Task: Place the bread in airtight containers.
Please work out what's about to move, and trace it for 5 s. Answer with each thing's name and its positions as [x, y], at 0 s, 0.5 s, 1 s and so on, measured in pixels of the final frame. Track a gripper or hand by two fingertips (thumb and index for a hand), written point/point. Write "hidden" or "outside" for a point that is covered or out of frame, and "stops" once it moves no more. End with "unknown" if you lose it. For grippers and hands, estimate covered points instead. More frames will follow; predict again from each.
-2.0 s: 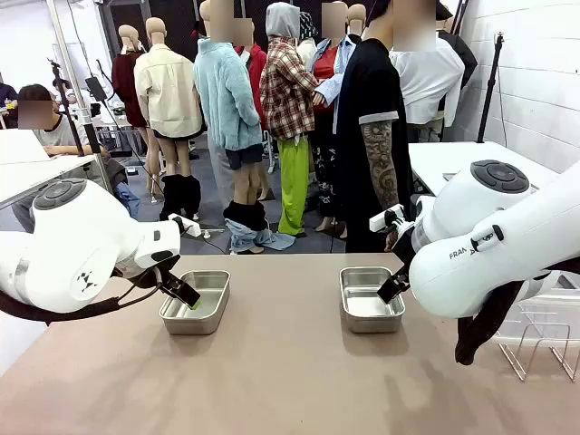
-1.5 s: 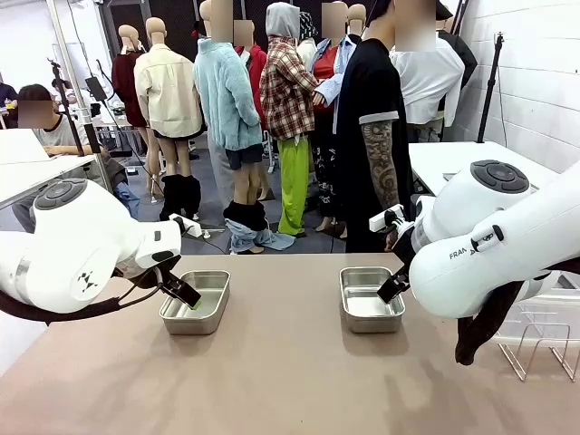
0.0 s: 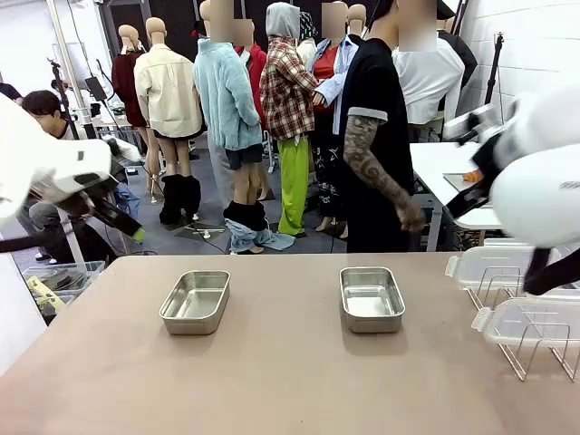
metal baking tray: [501, 189] [501, 189] [494, 183] [464, 169] [411, 166] [363, 178] [330, 194] [297, 209] [283, 216] stops
golden croissant: hidden [493, 186] [486, 179] [456, 163] [401, 161] [352, 174] [323, 189] [293, 204] [280, 210] stops
golden croissant: [480, 176] [480, 176] hidden [463, 156] [431, 154] [392, 168] [365, 185] [338, 202] [327, 210] stops
metal tongs: hidden [507, 198] [497, 191] [451, 175] [375, 169] [318, 177] [285, 189] [251, 201] [237, 206] stops
hand on the left: [425, 221]/[418, 232] [494, 191]/[495, 202] [504, 188]/[508, 198] [451, 169]/[455, 183] [371, 158]/[369, 179] [312, 169]/[302, 190] [279, 183]/[267, 202] [246, 197]/[232, 213] [232, 202]/[218, 217] stops
hand on the right: outside [457, 153]/[457, 162] [480, 151]/[476, 162] [472, 135]/[470, 150] [452, 132]/[449, 149] [421, 147]/[418, 166] [393, 169]/[393, 186] [365, 190]/[368, 206] [354, 199]/[358, 215] stops
robot's left gripper: [145, 239]/[118, 221] [100, 214]/[72, 198] [101, 216]/[72, 200] [101, 215]/[72, 199] [101, 215]/[72, 199] [101, 215]/[72, 199] [101, 215]/[72, 199] [101, 215]/[72, 199] [101, 215]/[72, 199] [101, 215]/[72, 199] [115, 216]/[87, 200]
robot's right gripper: [487, 199]/[448, 219] outside outside outside outside outside outside outside outside outside outside/[553, 164]

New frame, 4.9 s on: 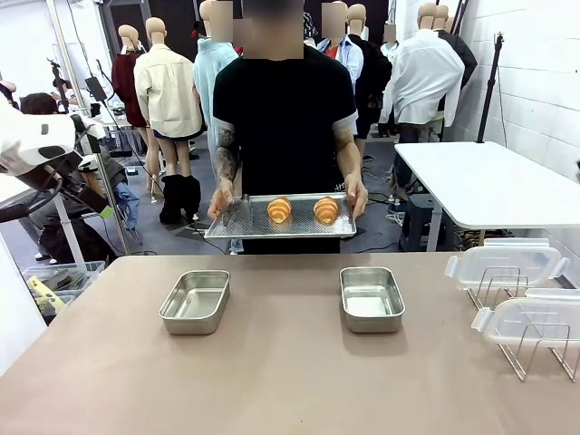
hand on the left: [230, 201]/[216, 217] [233, 198]/[219, 214] [237, 195]/[222, 211] [239, 192]/[225, 209] [238, 194]/[225, 209] [238, 195]/[225, 211] stops
robot's left gripper: [110, 214]/[81, 198] [143, 230]/[112, 217] [151, 271]/[117, 265] [157, 274]/[123, 269] [167, 294]/[135, 292] [179, 302]/[148, 300] [187, 308]/[157, 305] [187, 309]/[164, 305] [182, 308]/[174, 306] [175, 307]/[174, 307] [174, 310]/[173, 310]
robot's right gripper: outside/[577, 177] [477, 135]/[437, 151] [437, 208]/[399, 216] [435, 215]/[397, 222] [422, 251]/[385, 255] [408, 277]/[373, 278] [408, 293]/[373, 293] [404, 299]/[379, 299] [394, 298]/[388, 298] [393, 297]/[392, 297] [394, 297]/[393, 297]

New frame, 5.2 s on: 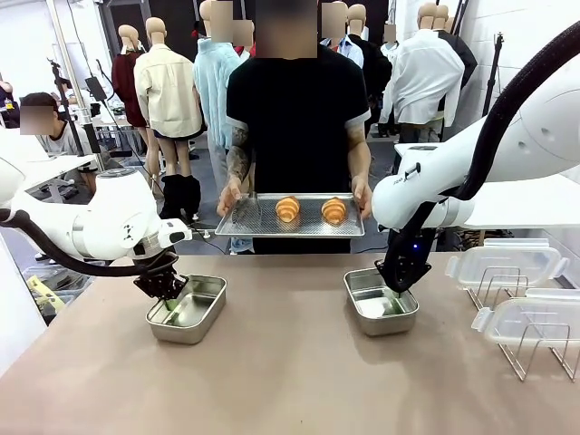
stainless steel container: [187, 309] [187, 309] [190, 292] [194, 275] [197, 261] stops
stainless steel container: [381, 302] [381, 302] [380, 284] [380, 267] [380, 253] stops
golden croissant: [287, 209] [287, 210] [287, 210] [287, 210] [286, 210] [283, 212] [279, 214] [265, 209] [236, 193] [217, 216] [209, 248]
metal tongs: [246, 205] [246, 206] [245, 205] [245, 205] [246, 203] [254, 197] [262, 190] [256, 182] [231, 172] [215, 191] [209, 209]
hand on the left: [239, 198]/[225, 214] [238, 198]/[225, 215] [239, 199]/[224, 215] [239, 199]/[224, 215] [242, 198]/[226, 213] [253, 189]/[237, 203] [264, 181]/[249, 193] [262, 172]/[246, 182] [239, 163]/[221, 170] [225, 179]/[204, 183] [221, 198]/[195, 204]
hand on the right: [358, 197]/[365, 217] [358, 198]/[365, 217] [358, 199]/[364, 217] [359, 200]/[363, 217] [358, 201]/[362, 217] [355, 207]/[361, 218] [352, 212]/[359, 219] [351, 214]/[358, 219] [352, 210]/[359, 217] stops
robot's left gripper: [174, 310]/[173, 310] [174, 309]/[174, 309] [178, 281]/[177, 281] [180, 263]/[179, 264] stops
robot's right gripper: [395, 297]/[394, 297] [395, 297]/[394, 297] [398, 269]/[397, 269] [401, 255]/[399, 255] stops

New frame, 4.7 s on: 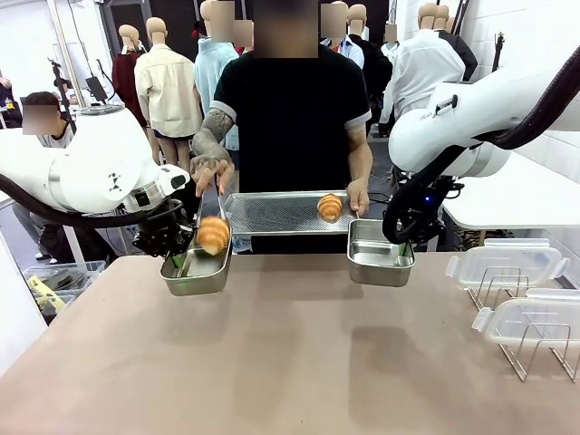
stainless steel container: [197, 261] [197, 261] [197, 261] [197, 261] [197, 261] [197, 261] [197, 261] [191, 266] [190, 291] [190, 304] [189, 307]
golden croissant: [213, 236] [206, 256] [205, 260] [205, 260] [205, 260] [205, 260] [205, 260] [199, 266] [198, 291] [198, 305] [197, 308]
metal tongs: [210, 207] [208, 211] [216, 182] [240, 189] [244, 193] [245, 193] [246, 197] [247, 198] stops
hand on the left: [222, 191]/[198, 195] [220, 203]/[193, 210] [227, 172]/[202, 179] [243, 184]/[225, 194] [246, 188]/[229, 199] [245, 188]/[227, 198] [246, 189]/[230, 199] [252, 192]/[235, 201] stops
robot's left gripper: [180, 265]/[179, 265] [180, 265]/[179, 265] [180, 265]/[179, 265] [180, 265]/[179, 265] [180, 265]/[179, 265] [180, 265]/[179, 265] [180, 265]/[179, 265] [173, 271]/[172, 271] [174, 295]/[173, 295] [173, 307]/[172, 307] [173, 312]/[172, 312]

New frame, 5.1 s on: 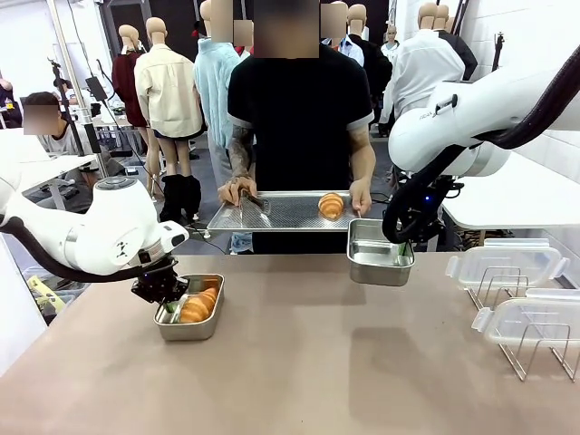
metal baking tray: [285, 211] [284, 211] [284, 211] [283, 211] [283, 212] [283, 212] [282, 211] [278, 213] [273, 217] [276, 217] [285, 216]
golden croissant: [331, 206] [330, 206] [330, 206] [329, 206] [330, 206] [330, 207] [330, 207] [325, 208] [320, 210] [328, 215] [351, 228]
metal tongs: [250, 201] [249, 201] [249, 201] [249, 201] [249, 201] [251, 198] [257, 190] [279, 182] [301, 184] [311, 193] [331, 201]
hand on the left: [255, 195]/[237, 205] [255, 195]/[237, 205] [255, 195]/[236, 205] [255, 195]/[236, 205] [255, 195]/[236, 205] [257, 193]/[239, 202] [262, 186]/[244, 194] [281, 173]/[265, 183] [297, 168]/[283, 180] [305, 175]/[292, 187] [326, 181]/[309, 194]
robot's left gripper: [173, 312]/[172, 312] [173, 312]/[171, 312] [180, 309]/[162, 310] [171, 277]/[137, 276] [108, 249]/[68, 250] [71, 248]/[29, 251] stops

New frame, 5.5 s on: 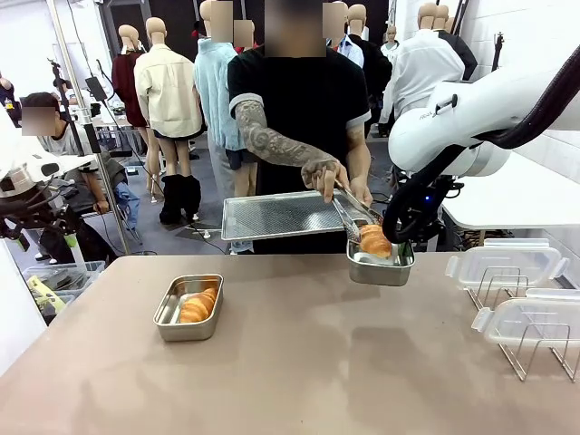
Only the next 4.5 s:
stainless steel container: [380, 253] [380, 253] [380, 253] [380, 253] [380, 253] [380, 253] [377, 256] [375, 267] [373, 279] [371, 291]
metal baking tray: [295, 215] [296, 214] [297, 209] [285, 208] [283, 210] [283, 210] [290, 206] stops
golden croissant: [374, 241] [372, 255] [372, 255] [372, 255] [372, 255] [372, 255] [369, 259] [368, 270] [367, 283] [365, 295]
metal tongs: [351, 208] [334, 193] [259, 189] [248, 199] [248, 202] [247, 201] [252, 199] stops
hand on the left: [346, 188]/[327, 201] [330, 173]/[308, 188] [257, 181]/[242, 196] [248, 191]/[232, 203] [248, 194]/[231, 205] [247, 193]/[230, 204] [243, 187]/[228, 200] [239, 187]/[226, 200] [236, 188]/[225, 202] [233, 188]/[223, 203]
robot's right gripper: [400, 255]/[399, 254] [400, 255]/[399, 254] [400, 255]/[399, 254] [400, 255]/[399, 254] [400, 255]/[399, 254] [400, 255]/[399, 254] [399, 257]/[398, 257] [397, 277]/[396, 277] [389, 290]/[388, 290] [395, 290]/[382, 289]

